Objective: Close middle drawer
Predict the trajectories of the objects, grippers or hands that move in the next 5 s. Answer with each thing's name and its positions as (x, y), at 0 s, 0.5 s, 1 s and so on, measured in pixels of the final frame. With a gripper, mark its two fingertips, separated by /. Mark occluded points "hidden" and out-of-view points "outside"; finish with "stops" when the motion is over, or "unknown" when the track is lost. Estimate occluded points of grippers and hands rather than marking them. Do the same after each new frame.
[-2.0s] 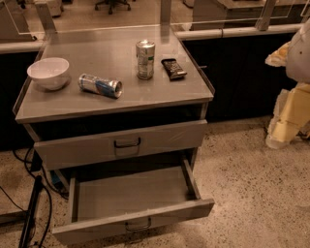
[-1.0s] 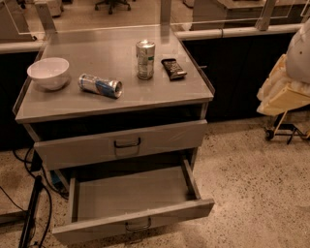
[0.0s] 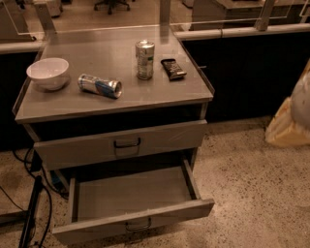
robot gripper: (267, 133)/(268, 140) (263, 165)/(265, 171) (262, 169)/(264, 174) (242, 184)/(243, 190) (234, 192)/(235, 197) (221, 197)/(222, 201) (215, 200)/(217, 205) (210, 206)/(211, 211) (196, 219)/(198, 224) (192, 217)/(194, 222) (187, 214)/(189, 219)

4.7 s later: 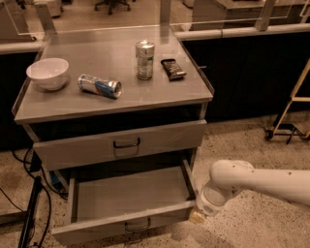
gray drawer with black handle: (133, 196) (132, 194) (132, 193) (132, 191) (132, 190) (131, 180) (130, 176) stops
robot gripper: (190, 217)/(192, 221) (185, 213)/(187, 218) (183, 214)/(185, 218) (182, 216)/(185, 221) (182, 219)/(185, 223) (181, 225)/(184, 230) (180, 226)/(184, 231) (181, 214)/(184, 218) (182, 202)/(185, 206) (180, 197)/(183, 200) (178, 193)/(181, 197)

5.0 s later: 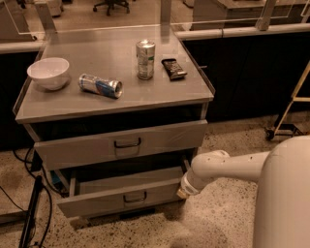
gray drawer with black handle: (130, 176) (130, 176) (130, 176) (129, 173) (128, 164) stops
robot gripper: (178, 193)/(181, 197) (177, 191)/(179, 195) (177, 192)/(180, 195) (175, 196)/(178, 200) (169, 207)/(171, 211) (171, 200)/(174, 204) (176, 189)/(179, 193) (176, 186)/(179, 190) (175, 185)/(178, 188) (174, 182)/(177, 186) (172, 179)/(175, 183)

